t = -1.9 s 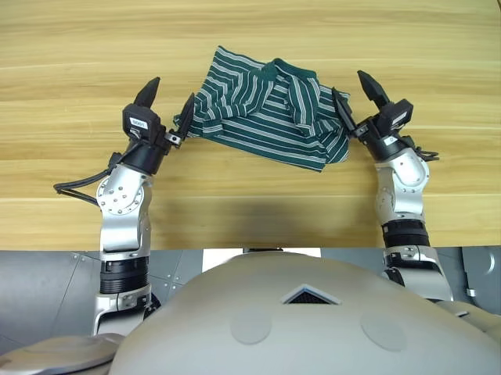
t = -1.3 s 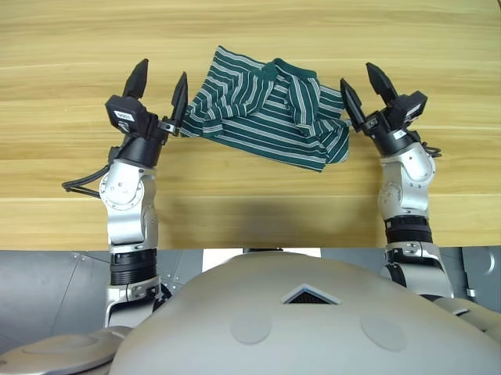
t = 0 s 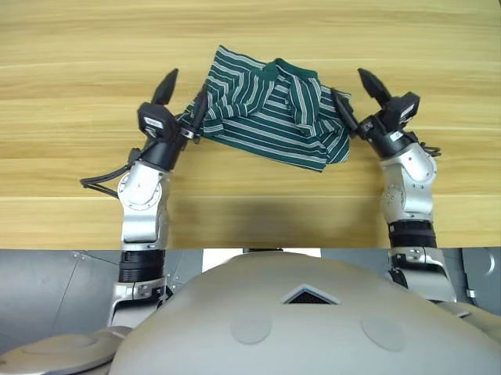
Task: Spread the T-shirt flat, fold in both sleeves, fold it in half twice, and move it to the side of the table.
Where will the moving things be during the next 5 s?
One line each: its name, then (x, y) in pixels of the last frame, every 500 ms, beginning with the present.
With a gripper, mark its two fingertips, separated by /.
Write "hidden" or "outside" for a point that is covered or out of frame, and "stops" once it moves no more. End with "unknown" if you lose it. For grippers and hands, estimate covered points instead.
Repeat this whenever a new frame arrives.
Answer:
left gripper: (177, 69)/(207, 84) (210, 83)/(237, 104) (220, 87)/(245, 108) (221, 87)/(246, 110) (222, 87)/(246, 111) (221, 87)/(245, 111) (222, 87)/(244, 110) (242, 92)/(258, 114) (233, 107)/(249, 124) (240, 93)/(255, 118) (236, 94)/(245, 107)
right gripper: (331, 88)/(359, 68) (300, 124)/(322, 108) (297, 124)/(313, 114) (296, 131)/(316, 122) (293, 130)/(310, 122) (296, 125)/(305, 121) (300, 115)/(305, 113) (304, 94)/(308, 93) (297, 91)/(302, 89) (295, 93)/(300, 91) (293, 94)/(298, 93)

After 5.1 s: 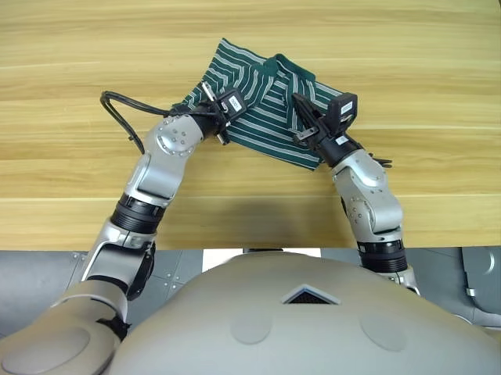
green striped T-shirt: (267, 105) (267, 105) (267, 105) (267, 104) (267, 104) (267, 104) (268, 100) (267, 71) (249, 8) hidden (252, 52)
left gripper: (236, 95)/(243, 105) (234, 89)/(250, 112) (236, 95)/(245, 107) (236, 83)/(240, 87) (228, 77)/(231, 81) (226, 75)/(230, 79) (210, 67)/(215, 71) (159, 41)/(166, 44) outside outside (174, 100)/(179, 107)
right gripper: (293, 95)/(297, 93) (290, 96)/(294, 95) (288, 97)/(293, 95) (301, 112)/(310, 108) (297, 122)/(315, 114) (291, 120)/(308, 112) (314, 107)/(319, 104) (377, 59)/(384, 52) outside outside (350, 96)/(352, 87)

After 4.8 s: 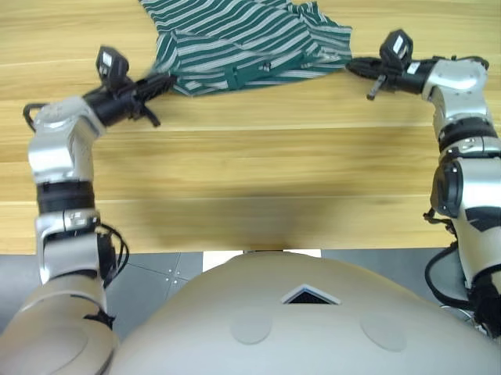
green striped T-shirt: (247, 31) (260, 84) (270, 127) (270, 127) (270, 127) (271, 126) (273, 126) (276, 125) stops
left gripper: (172, 75)/(175, 80) (177, 137)/(184, 148) (178, 183)/(189, 195) (170, 164)/(177, 162) (165, 156)/(171, 156) (171, 149)/(175, 152) (194, 147)/(199, 150) (224, 163)/(229, 166) (229, 162)/(245, 172) (219, 153)/(248, 169) (220, 156)/(250, 172)
right gripper: (346, 67)/(348, 62) (357, 140)/(359, 124) (364, 193)/(366, 169) (356, 175)/(357, 151) (351, 173)/(355, 151) (350, 173)/(355, 152) (348, 171)/(354, 150) (345, 167)/(351, 145) (356, 158)/(367, 141) (377, 145)/(391, 134) (375, 138)/(381, 131)

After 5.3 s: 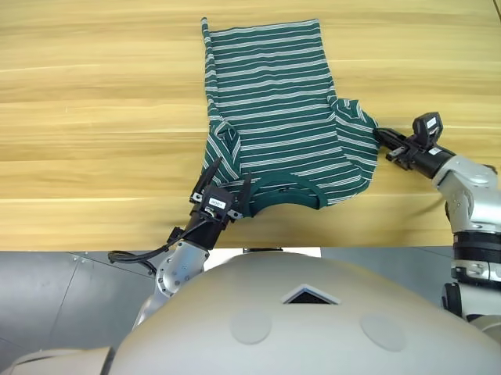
green striped T-shirt: (279, 125) (277, 124) (273, 124) (273, 124) (273, 124) (273, 124) (272, 123) (270, 128) (266, 129) (262, 110) (260, 87)
left gripper: (221, 157)/(250, 173) (222, 158)/(251, 175) (224, 160)/(252, 178) (198, 175)/(224, 216) (202, 176)/(222, 217) (203, 179)/(222, 217) (208, 192)/(218, 211) (208, 202)/(210, 208) (201, 196)/(203, 201) (194, 133)/(194, 138) (189, 67)/(190, 73)
right gripper: (373, 134)/(376, 130) (348, 128)/(352, 122) (315, 157)/(320, 147) (353, 198)/(355, 161) (354, 190)/(352, 158) (350, 184)/(349, 172) (347, 181)/(347, 177) (350, 186)/(350, 181) (358, 166)/(357, 161) (347, 97)/(345, 91) (322, 43)/(321, 37)

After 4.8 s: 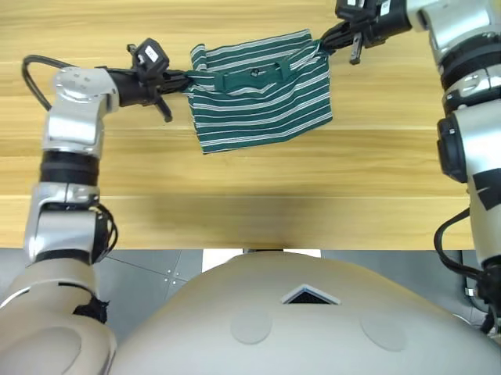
green striped T-shirt: (261, 92) (259, 79) (254, 71) (252, 69) (240, 83) (233, 103) (287, 111) (285, 106) (218, 140) (234, 152) (234, 152)
left gripper: (190, 76)/(190, 82) (187, 53)/(189, 59) (175, 21)/(187, 31) (131, 2)/(164, 7) (106, 15)/(145, 13) (99, 29)/(134, 25) (73, 2)/(114, 0) (93, 16)/(134, 12) (85, 12)/(127, 10) (92, 9)/(135, 9) (157, 170)/(168, 210)
right gripper: (322, 48)/(319, 41) (323, 36)/(322, 31) (319, 19)/(323, 14) (274, 23)/(292, 16) (235, 63)/(254, 47) (232, 105)/(243, 81) (294, 109)/(302, 82) (280, 86)/(298, 72) (201, 130)/(209, 107) (222, 132)/(223, 102) (312, 211)/(305, 184)

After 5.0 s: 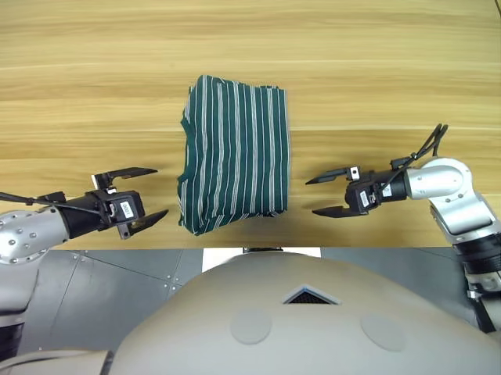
green striped T-shirt: (234, 152) (234, 152) (234, 152) (235, 152) (235, 152) (245, 156) (255, 129) (251, 115) (250, 109) (277, 95) (303, 82)
left gripper: (157, 170)/(168, 210) (185, 193)/(181, 231) (182, 190)/(176, 227) (192, 193)/(184, 229) (192, 203)/(186, 222) (193, 205)/(191, 217) (201, 123)/(201, 133) (201, 91)/(202, 99) (168, 31)/(187, 52) (161, 47)/(186, 61) (154, 63)/(185, 69)
right gripper: (312, 211)/(305, 184) (287, 211)/(280, 185) (279, 215)/(269, 189) (278, 202)/(273, 196) (277, 202)/(272, 195) (298, 200)/(293, 192) (315, 124)/(312, 113) (285, 91)/(288, 77) (278, 52)/(286, 16) (295, 61)/(300, 36) (312, 70)/(315, 56)

